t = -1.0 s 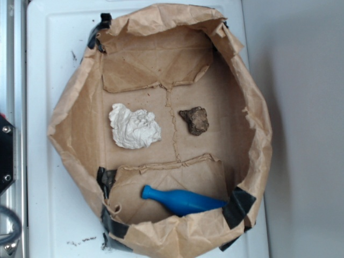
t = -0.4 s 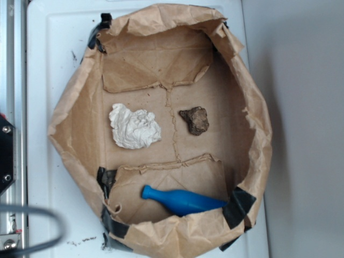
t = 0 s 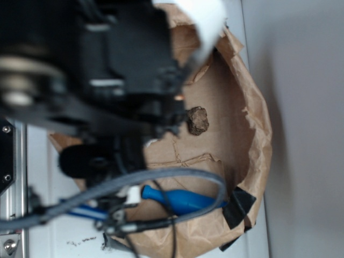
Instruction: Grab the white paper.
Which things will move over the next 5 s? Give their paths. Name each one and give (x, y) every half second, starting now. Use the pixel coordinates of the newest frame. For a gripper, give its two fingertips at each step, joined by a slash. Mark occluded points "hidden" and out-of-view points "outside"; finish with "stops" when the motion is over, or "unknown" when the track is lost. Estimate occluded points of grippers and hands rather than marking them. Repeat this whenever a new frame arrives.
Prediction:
brown rock: (195, 120) (195, 120) (195, 120) (195, 120) (195, 120) hidden hidden hidden hidden hidden (199, 77)
robot's right gripper: (107, 107)/(108, 186) (131, 107)/(133, 182) (130, 106)/(129, 168) (133, 116)/(126, 166) (133, 108)/(127, 158) (197, 99)/(192, 135) (193, 94)/(190, 130) (182, 76)/(178, 123) (155, 79)/(147, 139) (132, 99)/(121, 152) (152, 121)/(140, 170)

